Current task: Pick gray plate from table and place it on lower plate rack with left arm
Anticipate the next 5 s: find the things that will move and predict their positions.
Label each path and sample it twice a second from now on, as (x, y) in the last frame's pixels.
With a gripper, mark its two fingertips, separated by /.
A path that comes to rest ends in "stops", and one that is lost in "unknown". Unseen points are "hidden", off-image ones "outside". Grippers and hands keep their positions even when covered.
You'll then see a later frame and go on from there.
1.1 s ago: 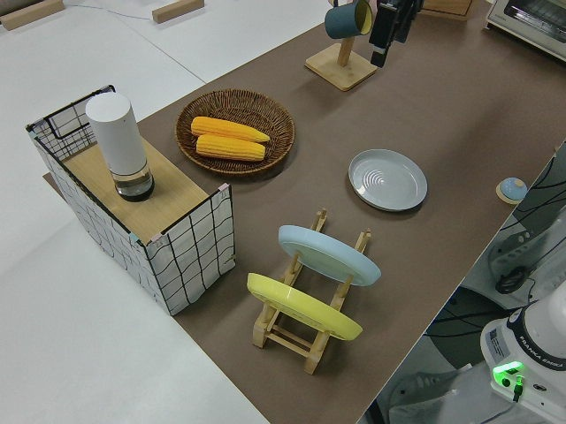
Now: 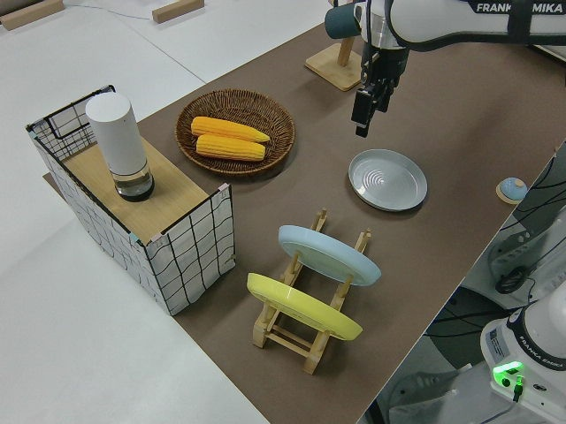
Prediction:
gray plate: (387, 180) (387, 180) (387, 180) (386, 180) (384, 178) (372, 164) (364, 158) (365, 174) (356, 195) (348, 216) (348, 216)
robot gripper: (361, 135)/(382, 110) (358, 167)/(377, 143) (355, 200)/(372, 175) (360, 202)/(369, 187) (364, 200)/(366, 194) (357, 178)/(359, 172) (353, 163)/(356, 157) (356, 165)/(359, 160) (355, 181)/(357, 175) (354, 193)/(356, 186) (364, 162)/(368, 149)

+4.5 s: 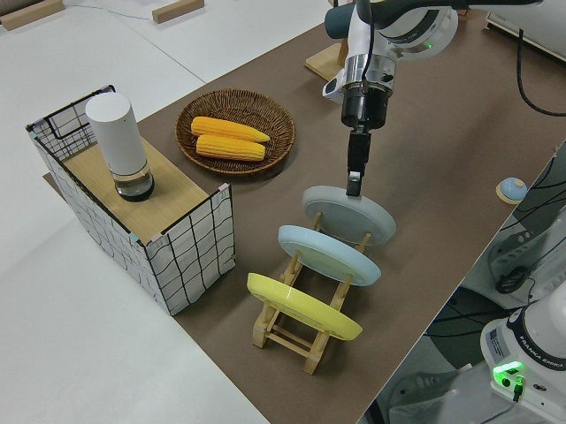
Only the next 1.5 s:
robot gripper: (353, 195)/(355, 189) (363, 164)/(367, 152) (374, 131)/(380, 113) (387, 84)/(394, 65)

